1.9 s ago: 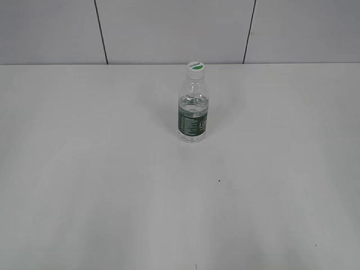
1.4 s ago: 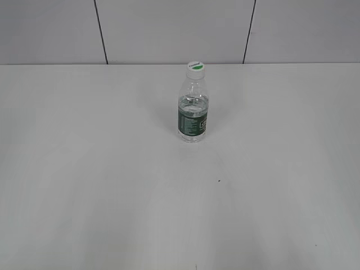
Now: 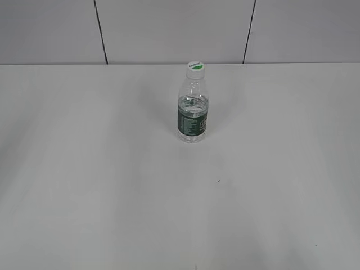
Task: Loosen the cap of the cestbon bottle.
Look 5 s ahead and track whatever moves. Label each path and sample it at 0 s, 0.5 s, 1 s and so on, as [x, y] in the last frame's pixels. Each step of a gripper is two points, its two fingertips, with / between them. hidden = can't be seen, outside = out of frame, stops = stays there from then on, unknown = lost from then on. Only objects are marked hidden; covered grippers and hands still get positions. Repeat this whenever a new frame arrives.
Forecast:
robot's left gripper: outside [11, 40]/[24, 40] [61, 56]/[71, 58] [93, 64]/[100, 68] [116, 71]/[120, 77] [117, 75]/[120, 82] [130, 87]/[132, 95] [132, 86]/[134, 94] [130, 82]/[136, 100] [130, 78]/[135, 97] [153, 95]/[157, 113]

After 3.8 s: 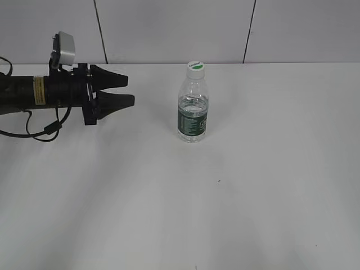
robot's left gripper: [131, 84]/[135, 97] [130, 78]/[135, 95] [138, 91]/[142, 109] [173, 100]/[176, 119] [186, 101]/[191, 119] [190, 105]/[195, 122] [204, 104]/[209, 122] [207, 107]/[212, 125] [208, 108]/[212, 123] [208, 108]/[212, 122] [209, 111]/[212, 125]

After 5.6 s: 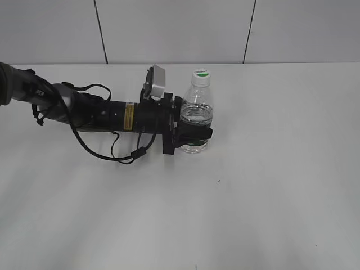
clear water bottle with green label and white cap: [197, 114] [190, 127] [188, 139] [191, 148] [191, 143] [190, 139] stops
robot's left gripper: [210, 118]/[212, 132] [203, 133]/[205, 148] [203, 146]/[205, 163] [204, 151]/[206, 169] [204, 146]/[207, 162] [202, 141]/[207, 157] stops
robot's right gripper: outside outside outside outside outside outside [315, 72]/[345, 83] [212, 68]/[241, 74] [175, 90]/[202, 93] [183, 86]/[210, 88] [185, 97]/[211, 99]

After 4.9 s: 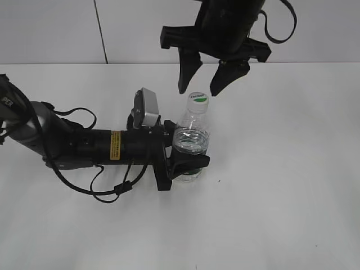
robot's right gripper: [183, 90]/[210, 92] [186, 98]/[211, 100] [189, 98]/[210, 99] [189, 98]/[211, 99] [186, 99]/[208, 100] [188, 99]/[205, 100] [189, 100]/[206, 100] [192, 103]/[203, 96] [195, 105]/[199, 94] [199, 106]/[193, 93] [199, 106]/[192, 93]

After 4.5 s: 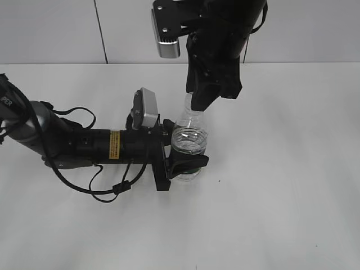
robot's right gripper: [199, 106]/[193, 93] [199, 106]/[193, 93] [201, 110]/[191, 89] [191, 91]/[194, 71] [185, 74]/[212, 72] [186, 91]/[213, 91] [180, 99]/[207, 100] [180, 101]/[206, 102] [187, 101]/[205, 101] [193, 105]/[201, 96] [197, 106]/[197, 93]

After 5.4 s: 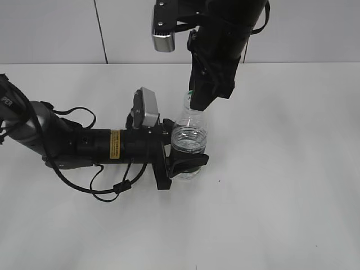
robot's right gripper: [199, 106]/[196, 93] [198, 108]/[194, 92] [191, 111]/[190, 90] [179, 89]/[201, 79] [186, 81]/[216, 83] [179, 96]/[208, 98] [180, 96]/[207, 98] [178, 97]/[205, 99] [180, 104]/[206, 106] [184, 107]/[204, 108] [185, 106]/[202, 105]

